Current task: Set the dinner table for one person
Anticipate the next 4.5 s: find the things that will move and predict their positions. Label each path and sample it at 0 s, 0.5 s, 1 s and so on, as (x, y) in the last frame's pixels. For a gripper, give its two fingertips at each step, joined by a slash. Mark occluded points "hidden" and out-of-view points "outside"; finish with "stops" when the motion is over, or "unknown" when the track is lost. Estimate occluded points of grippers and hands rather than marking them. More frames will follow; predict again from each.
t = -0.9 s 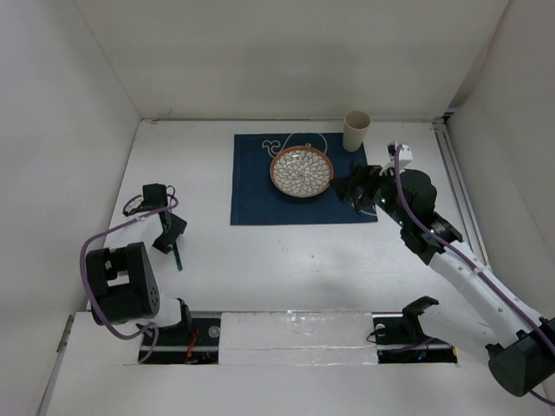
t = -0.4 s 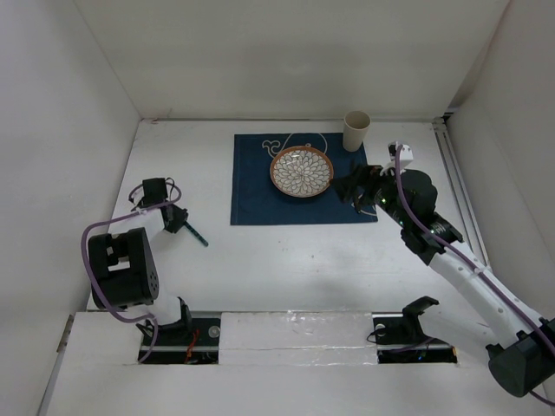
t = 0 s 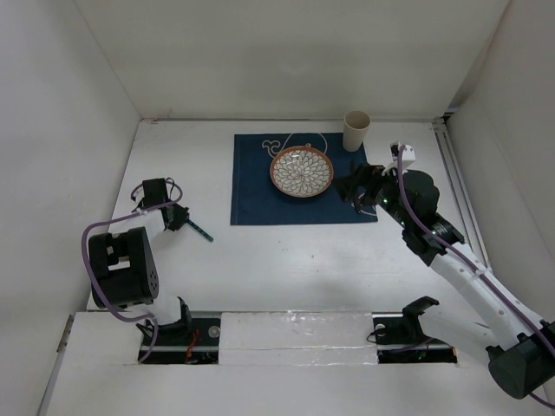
fork with teal handle: (186, 220) (186, 229) (233, 184) (252, 178) (252, 186) stops
robot's left gripper: (185, 220)/(186, 219) (184, 228)/(185, 227) (227, 170)/(228, 169) (256, 180)/(257, 180) (254, 184)/(255, 183) (251, 182)/(253, 182) (252, 182)/(253, 182) (243, 182)/(253, 179) (187, 161)/(218, 145) (134, 211)/(164, 188)
robot's right gripper: (333, 179)/(357, 178) (335, 178)/(359, 177) (337, 178)/(361, 178) (342, 177)/(366, 178) (342, 178)/(366, 180) (340, 180)/(364, 181) (340, 180)/(364, 181) (339, 180)/(363, 182) (367, 170)/(395, 174) (458, 202)/(493, 208)

